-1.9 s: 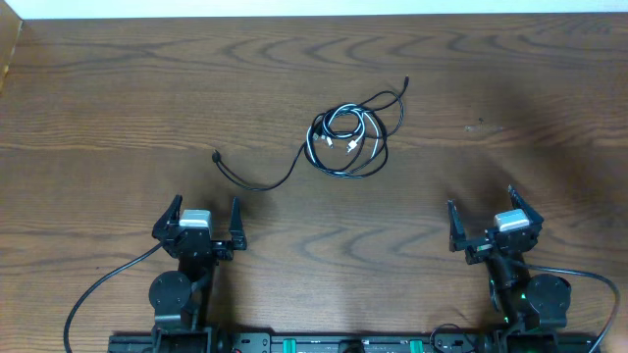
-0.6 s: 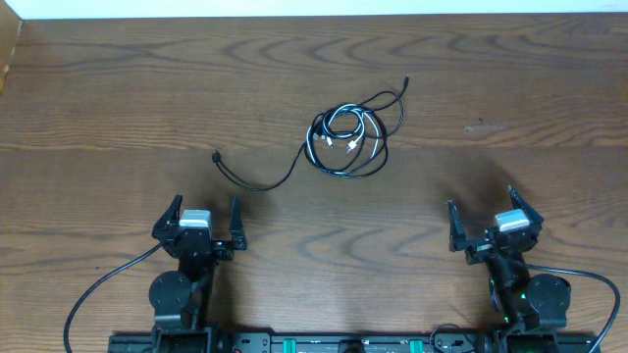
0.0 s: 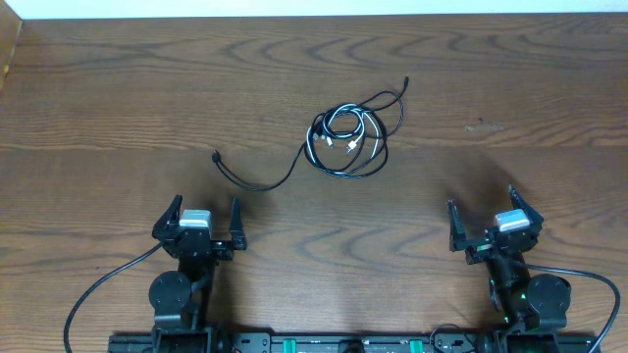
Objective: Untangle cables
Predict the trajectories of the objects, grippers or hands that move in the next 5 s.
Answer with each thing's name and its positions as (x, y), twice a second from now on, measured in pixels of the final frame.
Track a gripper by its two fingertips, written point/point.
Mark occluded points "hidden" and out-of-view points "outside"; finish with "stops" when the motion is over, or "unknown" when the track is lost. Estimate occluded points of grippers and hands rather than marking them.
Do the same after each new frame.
black cable: (336, 142) (336, 142) (336, 142) (336, 142) (336, 142) (336, 142) (336, 142) (336, 142) (335, 141) (332, 136) (328, 131)
white cable: (343, 135) (343, 135) (343, 135) (343, 135) (343, 135) (343, 135) (343, 135) (343, 135) (343, 134) (340, 129) (336, 124)
robot's left gripper: (182, 197)/(235, 201) (184, 196)/(238, 201) (184, 192)/(239, 198) (177, 153)/(234, 161) (192, 110)/(244, 119) (218, 112)/(266, 119) (260, 125)/(288, 121) (291, 157)/(313, 147) (298, 154)/(318, 144) (310, 155)/(317, 152) (315, 136)/(317, 135)
robot's right gripper: (451, 204)/(506, 190) (452, 203)/(507, 189) (458, 193)/(517, 177) (451, 151)/(506, 131) (415, 139)/(461, 119) (369, 125)/(406, 105) (377, 114)/(408, 108) (383, 112)/(413, 110) (384, 115)/(414, 113) (385, 120)/(416, 117) (383, 111)/(414, 108)

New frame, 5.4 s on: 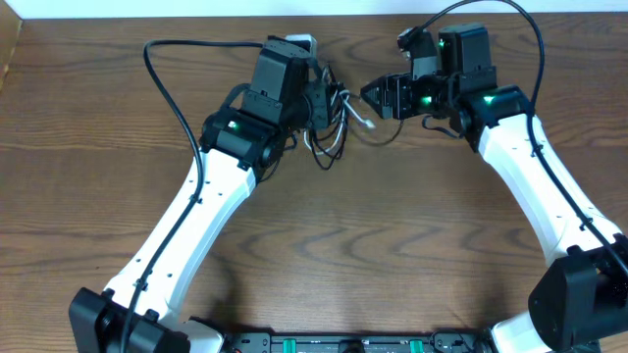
black cable: (326, 127) (316, 126) (314, 124) (320, 119) (331, 110) (334, 112) (339, 98) (363, 75) (390, 110) (427, 162) (427, 162)
white cable: (334, 120) (318, 121) (317, 120) (328, 111) (347, 95) (359, 98) (346, 92) (308, 78) (336, 120) (369, 143) (369, 143)
robot's left gripper: (317, 90)/(319, 90) (308, 87)/(310, 86) (313, 88)/(315, 87) (315, 85)/(316, 84) (274, 90)/(276, 89) (250, 89)/(252, 89) (255, 93)/(257, 93) (255, 103)/(257, 103) (242, 78)/(265, 77) (261, 77)/(283, 77) (344, 134)/(362, 141)
robot's right gripper: (363, 92)/(389, 87) (325, 98)/(350, 95) (311, 101)/(331, 103) (335, 95)/(336, 96) (420, 65)/(420, 65) (430, 81)/(432, 81) (437, 38)/(437, 38) outside (478, 12)/(478, 12) (446, 40)/(498, 36) (455, 54)/(507, 51)

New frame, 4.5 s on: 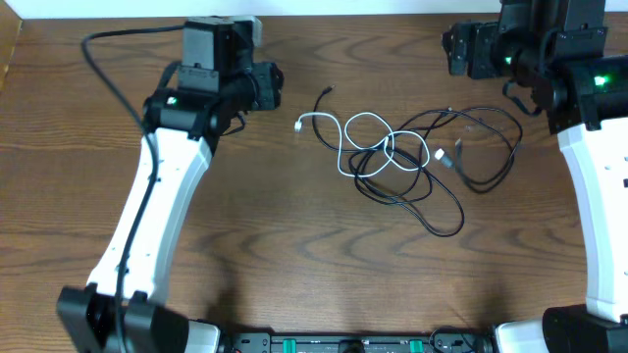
black cable: (427, 162) (427, 162) (427, 162) (427, 162) (425, 157) (415, 124) (396, 117) (380, 120) (377, 120) (371, 120) (370, 121)
white cable: (369, 143) (369, 143) (371, 145) (371, 145) (374, 138) (362, 107) (345, 130) (333, 160) (328, 160) stops
robot's left gripper: (261, 77)/(283, 77) (344, 134)/(362, 141) (357, 141)/(375, 160) (360, 132)/(377, 153) (373, 143)/(375, 145) (351, 94)/(352, 95) (340, 58)/(342, 59) (308, 3)/(310, 3) outside outside outside
robot's right gripper: (446, 40)/(498, 36) (455, 54)/(507, 51) (455, 56)/(506, 54) (455, 56)/(506, 54) (455, 56)/(506, 54) (448, 55)/(498, 53) (399, 53)/(435, 47) (375, 60)/(408, 49) (349, 81)/(375, 70) (333, 90)/(353, 77) (328, 98)/(340, 82)

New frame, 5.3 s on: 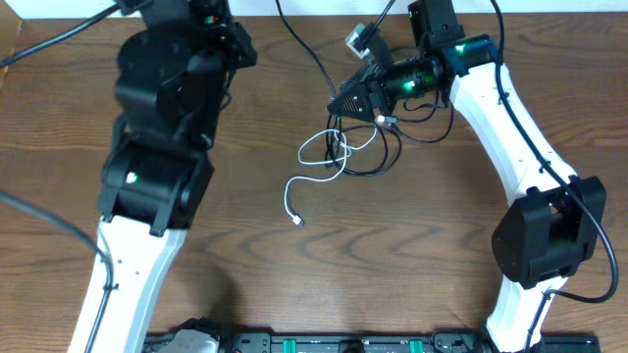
black cable: (369, 123) (367, 123) (367, 123) (384, 110) (400, 98) (403, 102) (401, 102) (400, 102) (401, 102) (399, 102) (383, 93)
white cable: (328, 162) (327, 162) (327, 162) (337, 149) (346, 135) (370, 137) (369, 137) (369, 137) (367, 137) (357, 136) (339, 123)
robot's left gripper: outside outside (235, 2)/(237, 1) (194, 53)/(200, 51) (235, 78)/(257, 77) (319, 84)/(338, 96) (335, 112)/(354, 119) (359, 113)/(370, 139) (380, 123)/(388, 146) (346, 109)/(347, 110) (288, 10)/(290, 11)
robot's right gripper: (330, 108)/(341, 92) (301, 129)/(313, 109) (318, 109)/(318, 109) (340, 87)/(340, 87) outside outside outside (395, 2)/(395, 2) (395, 3)/(395, 3) outside (425, 14)/(425, 14)

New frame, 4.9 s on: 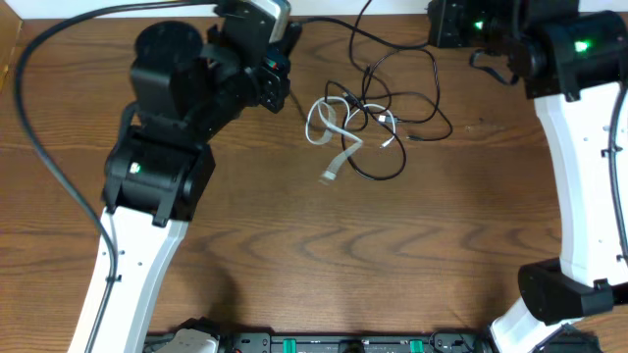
black cable: (385, 92) (378, 96) (373, 103) (348, 112) (339, 118) (335, 119) (328, 118) stops
white cable: (341, 126) (327, 114) (329, 126) (324, 128) (322, 130) (322, 130) (324, 130) (323, 130) (323, 128) (320, 81) (343, 69)
robot's left gripper: (293, 22)/(295, 23) outside outside (222, 65)/(224, 65) (235, 113)/(237, 113) (218, 120)/(219, 120) (210, 123)/(212, 122) stops
robot's right gripper: (429, 11)/(429, 11) (422, 18)/(422, 18) (424, 24)/(424, 24) (396, 41)/(396, 41) (374, 67)/(402, 63) (345, 94)/(372, 81) (319, 128)/(339, 111) (316, 126)/(326, 117) (319, 122)/(319, 122) (333, 24)/(333, 24) outside

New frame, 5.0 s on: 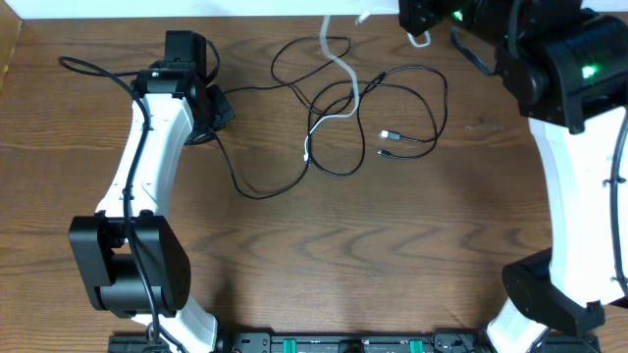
white cable: (343, 69) (361, 96) (348, 117) (344, 122) (344, 122) (344, 121) (341, 104) (351, 43) (384, 26) (391, 44) (451, 60)
robot's right gripper: outside (383, 49)/(383, 49) (357, 111)/(360, 110) (339, 125)/(362, 111) (350, 98)/(385, 92) (343, 138)/(365, 135) (353, 128)/(353, 128) (383, 24)/(383, 24) (415, 6)/(415, 6) (411, 33)/(411, 33) (474, 63)/(474, 63)

